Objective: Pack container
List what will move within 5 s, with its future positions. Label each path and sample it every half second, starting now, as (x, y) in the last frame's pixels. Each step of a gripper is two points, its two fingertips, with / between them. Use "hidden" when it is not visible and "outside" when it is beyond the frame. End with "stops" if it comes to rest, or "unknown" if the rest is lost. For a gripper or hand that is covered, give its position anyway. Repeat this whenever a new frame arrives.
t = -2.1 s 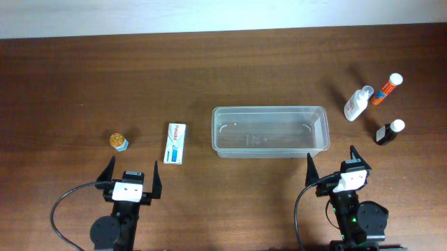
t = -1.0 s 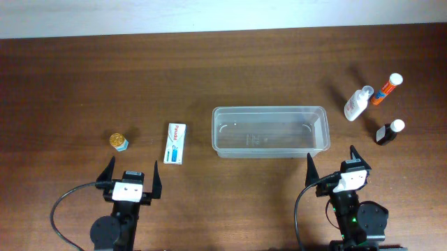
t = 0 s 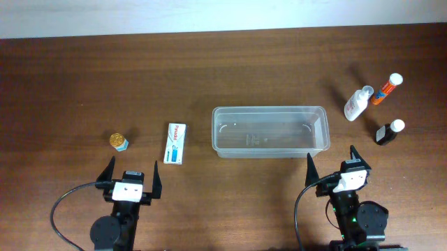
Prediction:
robot's right gripper: (310, 154)/(346, 148) (310, 154)/(346, 148) (310, 154)/(346, 148) (310, 154)/(346, 148) (309, 154)/(345, 148) (306, 153)/(343, 143) (376, 149)/(428, 161) (394, 147)/outside (421, 130)/outside (431, 117)/outside (415, 117)/outside

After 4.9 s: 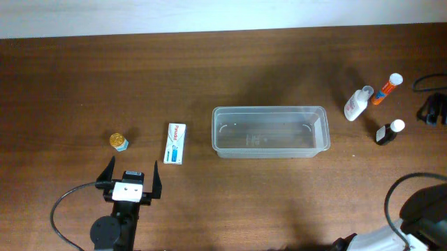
dark bottle with white cap: (390, 132) (390, 132) (390, 132) (390, 132) (390, 132) (390, 132) (390, 132) (390, 132) (390, 132) (394, 128) (406, 118)
robot's right gripper: (418, 115)/outside (393, 117)/(429, 117) (388, 123)/(424, 122) (380, 129)/(414, 128) (375, 133)/(406, 133) (378, 134)/(406, 135) (378, 131)/(403, 133) (381, 129)/(400, 131) (378, 132)/(393, 135) (380, 134)/(389, 135) (399, 119)/(406, 121)

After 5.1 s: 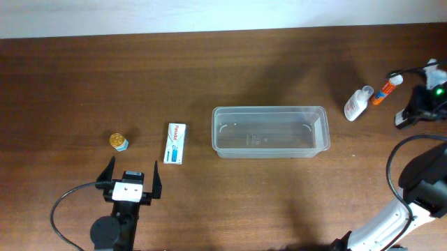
dark bottle with white cap: (409, 116) (396, 92) (337, 92) (326, 105) (315, 118) (307, 127) stops
robot's right gripper: (405, 115)/(412, 117) (405, 81)/(413, 83) (331, 98)/(339, 98) (304, 120)/(311, 121) (304, 124)/(311, 124) (302, 128)/(309, 128) (301, 128)/(309, 128) (301, 127)/(309, 127) (298, 131)/(308, 131) (299, 133)/(313, 132) (301, 92)/(329, 91)

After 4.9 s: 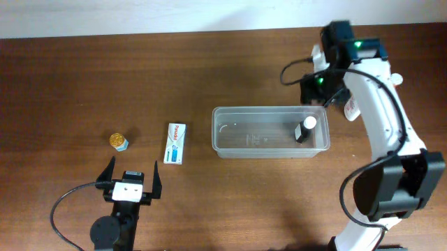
white bottle with clear cap: (358, 103) (358, 103) (358, 103) (358, 103) (358, 103) (358, 103) (358, 104) (358, 103) (358, 102) (357, 96) (333, 88)
robot's right gripper: (302, 98)/(324, 98) (344, 69)/(380, 76) (350, 80)/(386, 79) (340, 93)/(370, 92) (350, 97)/(381, 97) (347, 102)/(375, 103) (351, 102)/(369, 102) (354, 101)/(362, 101) (354, 100)/(360, 101) (358, 94)/(364, 95) (329, 79)/(335, 79)

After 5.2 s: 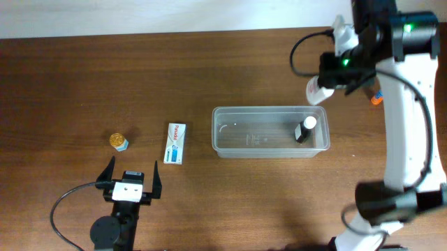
white bottle with clear cap: (322, 86) (290, 119) (290, 124) (289, 124) (290, 126) stops
robot's right gripper: (319, 85)/(325, 85) (288, 116)/(294, 116) (286, 122)/(292, 122) (283, 125)/(290, 125) (290, 123)/(296, 123) (288, 123)/(296, 123) (284, 119)/(297, 119) (334, 67)/(374, 73) (396, 74)/(431, 93) (395, 78)/(429, 97) (393, 79)/(426, 99)

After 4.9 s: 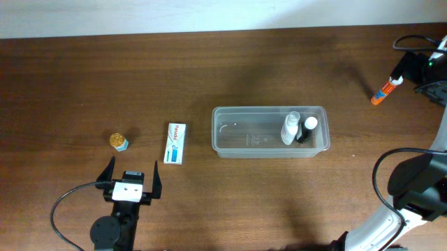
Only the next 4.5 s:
robot's right gripper: (394, 78)/(427, 98) (391, 83)/(425, 103) (406, 90)/(437, 114) (408, 76)/(438, 99) (407, 74)/(438, 96) (393, 78)/(422, 98) (388, 80)/(417, 99) (383, 82)/(412, 98) (383, 76)/(408, 90) (387, 81)/(399, 88)

